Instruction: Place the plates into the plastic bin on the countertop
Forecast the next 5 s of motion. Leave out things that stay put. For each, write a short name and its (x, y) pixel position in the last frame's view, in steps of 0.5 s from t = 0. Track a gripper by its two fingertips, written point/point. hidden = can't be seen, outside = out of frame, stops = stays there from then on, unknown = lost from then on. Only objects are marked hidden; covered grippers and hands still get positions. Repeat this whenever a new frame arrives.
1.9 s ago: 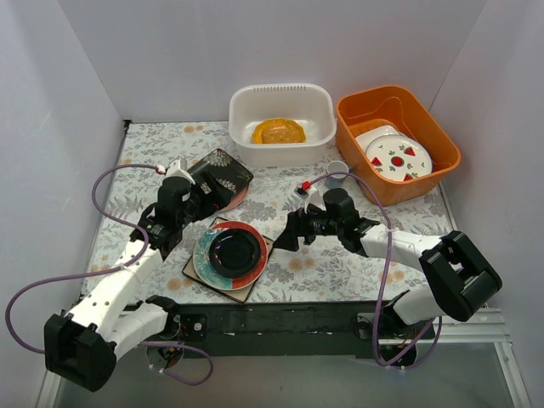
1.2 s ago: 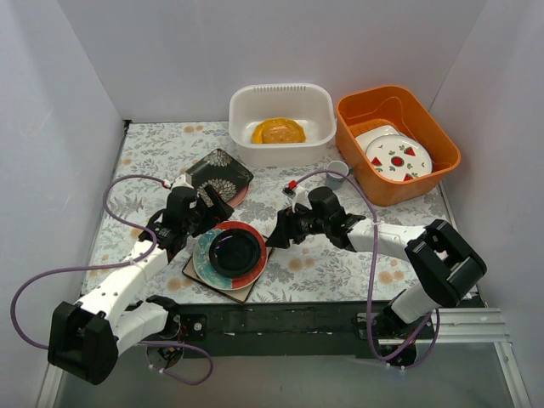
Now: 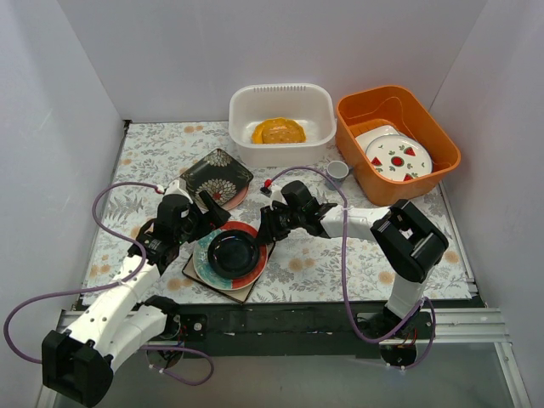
small black plate: (234, 253) (239, 258) (243, 256) (253, 246) (258, 237) (258, 234) (259, 233) (261, 238) (260, 239) (255, 240) (256, 236)
robot's left gripper: (206, 225)/(228, 213) (206, 229)/(228, 216) (208, 232)/(230, 220) (214, 234)/(235, 224) (217, 240)/(238, 230) (226, 243)/(244, 234) (235, 239)/(250, 232) (245, 236)/(253, 233) (252, 236)/(254, 236) (242, 239)/(244, 238) (242, 240)/(244, 239)
robot's right gripper: (255, 242)/(258, 240) (257, 241)/(257, 241) (261, 237)/(261, 237) (272, 228)/(272, 228) (277, 219)/(277, 219) (278, 216)/(278, 216) (278, 214)/(278, 214) (280, 218)/(280, 218) (282, 219)/(282, 219) (273, 223)/(279, 220) (276, 223)/(288, 216)

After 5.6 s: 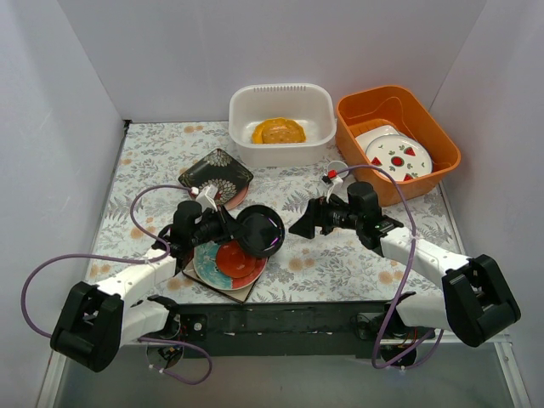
small black plate: (259, 231) (256, 222) (259, 198) (271, 163) (282, 140) (285, 121) (283, 113) (286, 111) (286, 119) (286, 126) (283, 132)
robot's left gripper: (247, 229)/(249, 229) (244, 223)/(246, 222) (245, 197)/(248, 197) (258, 164)/(261, 163) (270, 145)/(272, 144) (273, 120)/(275, 119) (272, 111)/(274, 110) (274, 113)/(276, 112) (275, 121)/(278, 120) (272, 127)/(280, 124) (263, 125)/(279, 121)
robot's right gripper: (289, 229)/(303, 222) (287, 231)/(301, 225) (285, 232)/(297, 226) (291, 244)/(303, 237) (297, 251)/(311, 244) (295, 256)/(308, 250) (293, 256)/(304, 250) stops

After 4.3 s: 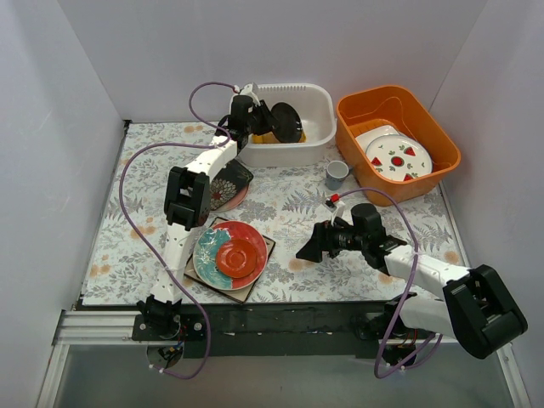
small black plate: (286, 123) (284, 130) (282, 134) stops
robot's left gripper: (275, 124)/(279, 123) (265, 129)/(280, 126) (262, 110)/(280, 106) (262, 105)/(283, 102) (257, 141)/(277, 137) (242, 164)/(263, 160) (228, 207)/(248, 200) (217, 223)/(237, 213) (215, 232)/(235, 220) (213, 235)/(233, 223) (210, 241)/(230, 228)
robot's right gripper: (296, 254)/(309, 247) (294, 254)/(305, 247) (293, 254)/(304, 247) (295, 254)/(306, 246) (294, 255)/(307, 248) (281, 249)/(292, 242) (268, 241)/(277, 234) (259, 242)/(266, 237) (249, 245)/(256, 241) (245, 247)/(250, 243) (247, 248)/(247, 247)

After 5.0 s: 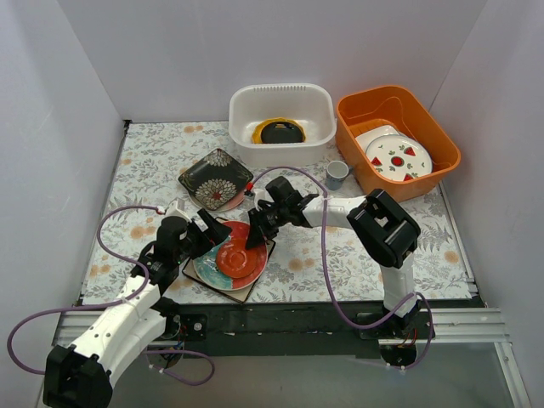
small red saucer: (237, 258) (238, 258) (253, 244) (262, 234) (260, 231) (259, 230) (262, 236) (259, 239) (252, 238) (252, 237) (271, 206)
robot's left gripper: (210, 241)/(230, 228) (210, 242)/(231, 229) (218, 236)/(237, 226) (227, 234)/(244, 228) (230, 240)/(244, 235) (239, 241)/(248, 238) (252, 241)/(256, 241) (253, 239)/(255, 239) (243, 238)/(245, 238) (242, 243)/(244, 242) (263, 208)/(265, 208)
robot's right gripper: (247, 248)/(247, 247) (248, 246)/(248, 246) (264, 233)/(264, 233) (273, 223)/(273, 223) (269, 214)/(269, 214) (270, 219)/(270, 219) (273, 229)/(273, 229) (272, 228)/(272, 228) (262, 234)/(271, 228) (270, 232)/(282, 223) (290, 234)/(306, 226)

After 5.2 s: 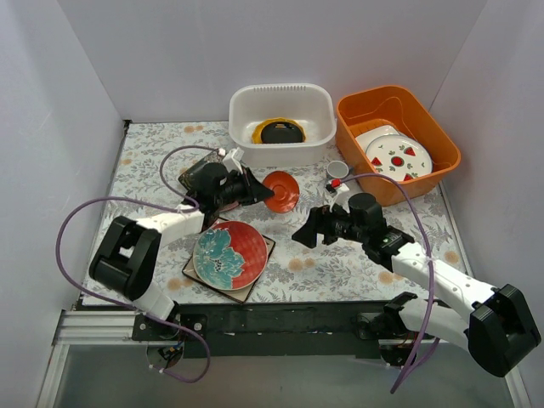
small red saucer: (280, 191) (296, 150) (296, 130) (294, 116) (287, 119) (287, 125) (287, 130) stops
robot's left gripper: (271, 192)/(273, 192) (287, 151)/(290, 150) (294, 124)/(297, 124) (285, 115)/(288, 114) (279, 122)/(282, 122) (278, 127)/(282, 126) (269, 132)/(288, 130) (260, 119)/(285, 116) (261, 136)/(284, 131) (248, 150)/(271, 146) (224, 173)/(249, 169)
robot's right gripper: (292, 236)/(309, 229) (292, 241)/(310, 234) (289, 245)/(305, 237) (291, 247)/(306, 238) (294, 249)/(309, 241) (292, 253)/(307, 245) (290, 254)/(304, 246) (288, 256)/(301, 248) (288, 256)/(300, 248) (280, 253)/(292, 245) (270, 246)/(280, 240)

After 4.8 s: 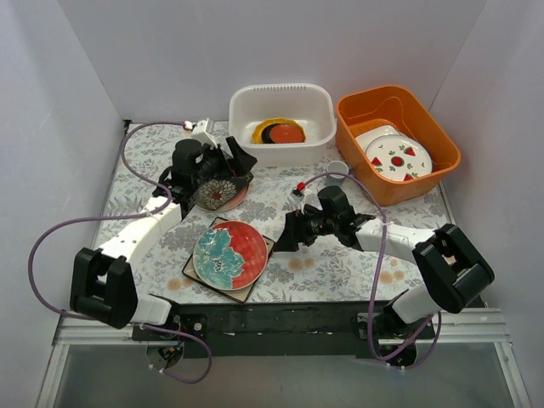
red and teal floral plate: (230, 255) (230, 255) (230, 255) (229, 256) (226, 258) (234, 253) (244, 246) (258, 239) (277, 231) (278, 225) (273, 222)
robot's left gripper: (232, 163)/(256, 159) (212, 201)/(237, 192) (205, 214)/(230, 204) (211, 218)/(235, 209) (212, 216)/(236, 208) (207, 214)/(231, 206) (199, 220)/(224, 210) (208, 219)/(232, 209) (225, 217)/(247, 210) (233, 223)/(252, 218) (239, 231)/(254, 226)
robot's right gripper: (273, 248)/(285, 241) (264, 244)/(273, 240) (259, 244)/(266, 242) (253, 247)/(259, 245) (252, 245)/(252, 245) (251, 245)/(251, 245) (257, 239)/(257, 239) (284, 225)/(284, 225) (305, 222)/(305, 222) (309, 216)/(309, 216) (302, 216)/(302, 216)

